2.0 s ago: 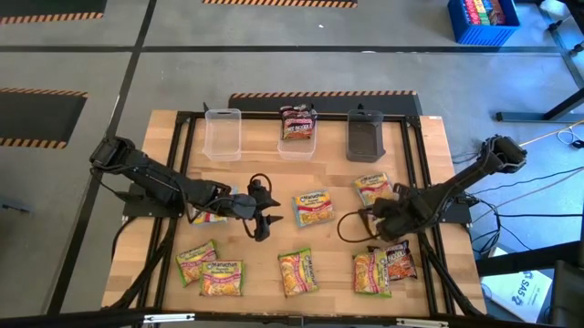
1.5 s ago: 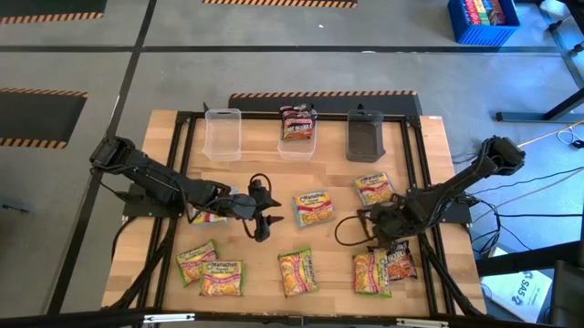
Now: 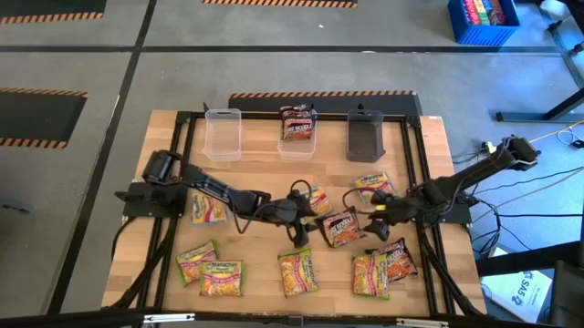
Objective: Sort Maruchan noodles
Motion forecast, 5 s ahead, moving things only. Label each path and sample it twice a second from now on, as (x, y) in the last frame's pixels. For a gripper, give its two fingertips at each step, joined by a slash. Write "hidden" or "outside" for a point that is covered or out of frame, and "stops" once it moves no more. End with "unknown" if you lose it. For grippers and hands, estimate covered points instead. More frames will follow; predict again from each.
black fire noodle packet: (341, 228) (342, 228) (339, 229) (337, 229) (338, 229) (339, 231) (332, 229) (325, 226) (323, 221) (318, 198) (311, 159)
robot's left gripper: (318, 216)/(320, 227) (322, 225)/(325, 236) (322, 227)/(325, 237) (321, 226)/(324, 237) (324, 225)/(326, 235) (325, 226)/(327, 237) (317, 215)/(318, 229) (320, 216)/(321, 232) (319, 211)/(320, 224) (318, 199)/(318, 206) (305, 155)/(305, 161)
robot's right gripper: (363, 230)/(368, 219) (355, 226)/(361, 218) (350, 230)/(356, 222) (342, 231)/(347, 224) (340, 230)/(344, 222) (342, 229)/(343, 226) (335, 232)/(335, 229) (328, 225)/(328, 221) (326, 221)/(326, 216) (324, 214)/(326, 201) (331, 200)/(335, 185)

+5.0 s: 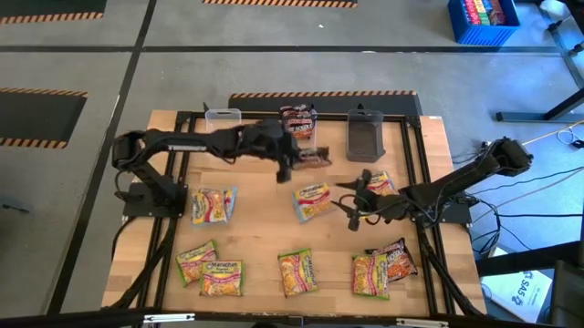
black fire noodle packet: (311, 159) (298, 129) (297, 128) (299, 133) stops
robot's left gripper: (305, 155)/(305, 161) (294, 123)/(295, 128) (294, 119)/(295, 125) (295, 127)/(295, 132) (296, 129)/(297, 135) (296, 126)/(297, 135) (298, 120)/(300, 130) (299, 142)/(301, 152) (296, 191)/(297, 203) (291, 229)/(289, 241) (292, 252)/(290, 265)
robot's right gripper: (331, 200)/(335, 185) (334, 190)/(340, 177) (334, 189)/(340, 176) (334, 189)/(340, 176) (334, 189)/(340, 176) (334, 190)/(340, 177) (334, 194)/(339, 180) (333, 195)/(338, 182) (332, 199)/(336, 186) (331, 217)/(333, 204) (330, 241)/(329, 226)

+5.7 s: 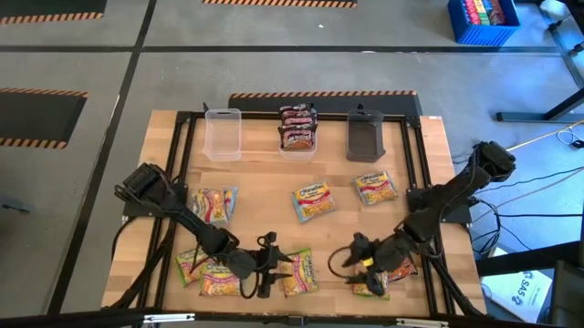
black fire noodle packet: (394, 261) (394, 261) (393, 261) (372, 250) (365, 246) (361, 241) (358, 237) (359, 235) (360, 235) (357, 236) (353, 235)
green-edged Maruchan packet: (370, 276) (370, 276) (370, 276) (352, 271) (343, 272) stops
robot's left gripper: (294, 264)/(293, 276) (297, 257)/(297, 269) (298, 255)/(298, 267) (299, 253)/(299, 265) (302, 251)/(302, 263) (308, 246)/(308, 257) (311, 242)/(311, 254) (332, 245)/(333, 256) (334, 241)/(336, 251) (334, 238)/(336, 248) (332, 232)/(335, 242)
robot's right gripper: (347, 285)/(344, 271) (392, 298)/(394, 286) (392, 262)/(398, 252) (362, 239)/(365, 231) (367, 239)/(372, 229) (368, 246)/(373, 230) (355, 231)/(363, 218) (373, 229)/(380, 219) (373, 236)/(380, 227) (366, 238)/(371, 230) (361, 233)/(365, 226)

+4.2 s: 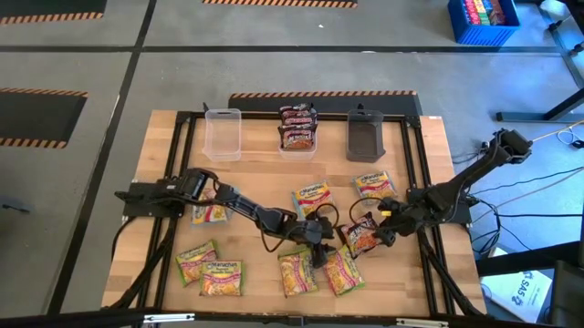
black fire noodle packet: (360, 235) (354, 236) (353, 234) (352, 234) (350, 236) (352, 237) (348, 231) (338, 215) (327, 199) (325, 194) (326, 191)
robot's left gripper: (334, 239)/(336, 249) (333, 236)/(335, 245) (332, 232)/(335, 242) (332, 232)/(334, 242) (332, 233)/(334, 243) (339, 235)/(341, 246) (328, 229)/(327, 240) (310, 191)/(311, 202) (315, 185)/(316, 200) (326, 187)/(327, 203) (326, 185)/(327, 196)
robot's right gripper: (373, 236)/(379, 227) (362, 236)/(366, 229) (363, 234)/(367, 227) (358, 235)/(365, 226) (350, 236)/(353, 229) (350, 235)/(352, 229) (350, 234)/(350, 228) (338, 216)/(339, 208) (333, 202)/(334, 195) stops

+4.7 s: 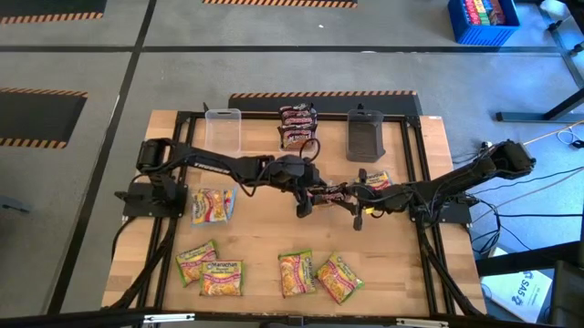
black fire noodle packet: (326, 194) (326, 190) (322, 175) (301, 134) (300, 140) stops
robot's left gripper: (326, 185)/(327, 201) (326, 186)/(326, 194) (312, 164)/(313, 171) (295, 129)/(297, 136) (296, 138)/(297, 144) (289, 123)/(294, 133) (292, 130)/(297, 139) (289, 123)/(294, 132) (293, 140)/(298, 151) (280, 142)/(284, 152) (276, 133)/(281, 143)
robot's right gripper: (331, 200)/(332, 193) (331, 198)/(332, 189) (331, 196)/(335, 179) (331, 193)/(337, 176) (331, 193)/(337, 176) (331, 193)/(337, 176) (331, 193)/(337, 176) (331, 193)/(337, 176) (332, 192)/(337, 176) (329, 174)/(336, 160) (324, 158)/(331, 146)

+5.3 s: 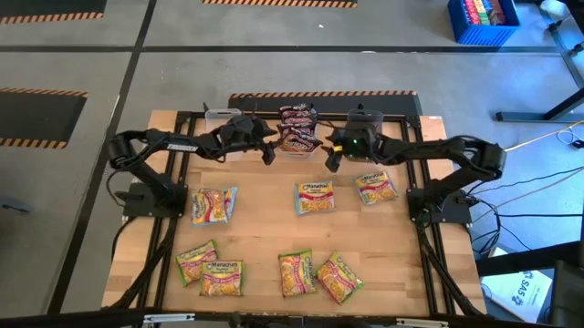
robot's left gripper: (278, 133)/(283, 142) (283, 139)/(288, 147) (285, 141)/(289, 149) (280, 133)/(285, 140) (283, 139)/(287, 147) (281, 135)/(286, 143) (280, 142)/(285, 150) (277, 140)/(282, 149) (266, 136)/(271, 145) stops
robot's right gripper: (320, 146)/(325, 139) (314, 135)/(315, 133) (316, 133)/(317, 132) (324, 141)/(324, 140) (311, 133)/(312, 132) (301, 140)/(305, 129) (300, 150)/(303, 138) (302, 141)/(302, 140) (304, 131)/(304, 130) (304, 141)/(304, 140) (306, 138)/(306, 137)

